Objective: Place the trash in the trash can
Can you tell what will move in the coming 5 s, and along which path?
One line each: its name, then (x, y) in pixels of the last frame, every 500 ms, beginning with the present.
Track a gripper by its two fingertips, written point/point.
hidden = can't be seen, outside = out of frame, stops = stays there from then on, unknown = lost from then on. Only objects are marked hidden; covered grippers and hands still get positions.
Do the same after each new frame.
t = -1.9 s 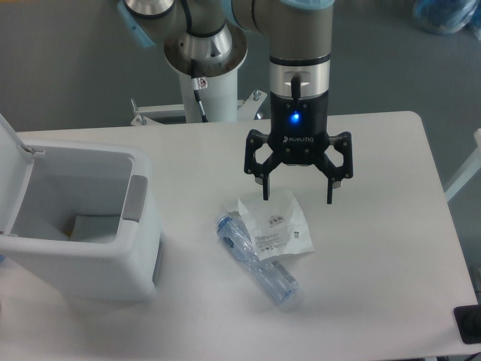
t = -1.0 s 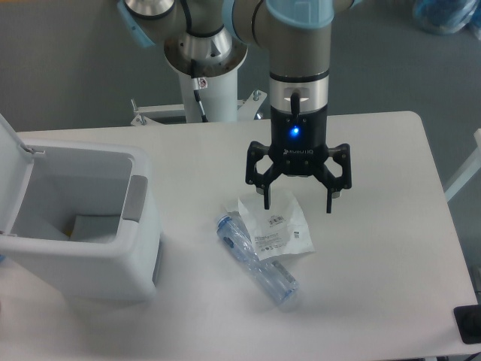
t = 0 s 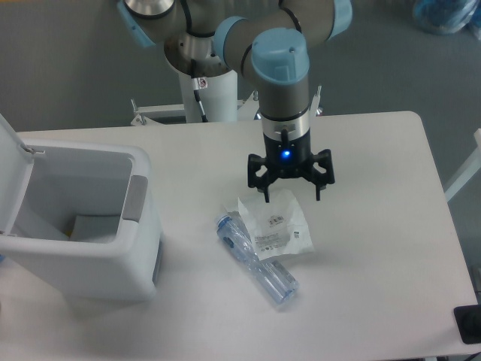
white plastic wrapper: (275, 225) (275, 225) (275, 225) (275, 225) (275, 225) (275, 225) (276, 225) (276, 225) (285, 229) (294, 232) (289, 222)
gripper: (315, 196)/(269, 200) (278, 198)/(240, 184) (258, 195)/(224, 178) (257, 199)/(223, 185) (255, 209)/(223, 194) (257, 212)/(224, 196) (247, 210)/(237, 205) (245, 210)/(245, 210) (273, 208)/(273, 208) (291, 194)/(291, 194) (266, 186)/(266, 186)

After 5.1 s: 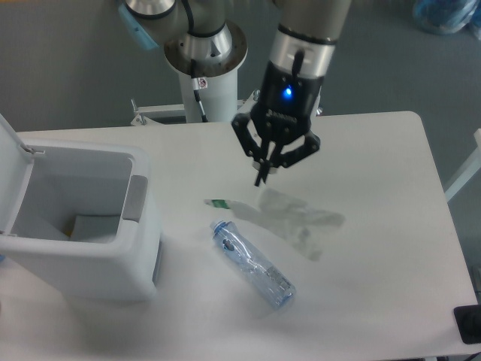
white plastic wrapper: (286, 219) (232, 179) (124, 140) (81, 149) (65, 163) (75, 189) (77, 203) (70, 209) (73, 214) (79, 214) (85, 214)
gripper: (260, 184)/(260, 184) (199, 135)/(199, 135) (89, 90)/(89, 90) (23, 88)/(23, 88) (29, 109)/(29, 109) (48, 144)/(48, 144) (63, 168)/(63, 168) (70, 181)/(70, 181) (74, 181)/(74, 181) (90, 179)/(47, 148) (125, 161)/(72, 130)

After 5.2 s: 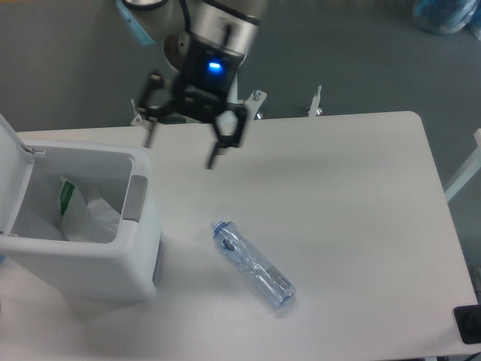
gripper: (203, 162)/(146, 143) (310, 190)/(265, 196) (336, 231)/(301, 249) (333, 258)/(300, 283) (326, 275)/(293, 299) (311, 289)/(276, 312) (309, 288)/(275, 310) (302, 290)/(268, 311) (299, 290)/(267, 310) (297, 292)/(269, 309) (295, 294)/(271, 308)

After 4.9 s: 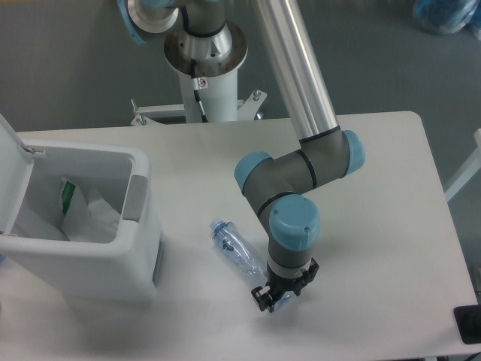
clear plastic bottle: (253, 264) (258, 257) (264, 251) (273, 249) (259, 241) (185, 206) (92, 209) (90, 211) (115, 213) stops
gripper: (295, 293)/(271, 308) (292, 293)/(267, 308) (302, 281)/(275, 296) (331, 273)/(294, 289) (326, 258)/(276, 273) (231, 199)/(166, 208) (108, 229)/(47, 229) (81, 229)/(24, 225) (91, 218)/(14, 213) (228, 261)/(152, 264) (273, 268)/(215, 258)

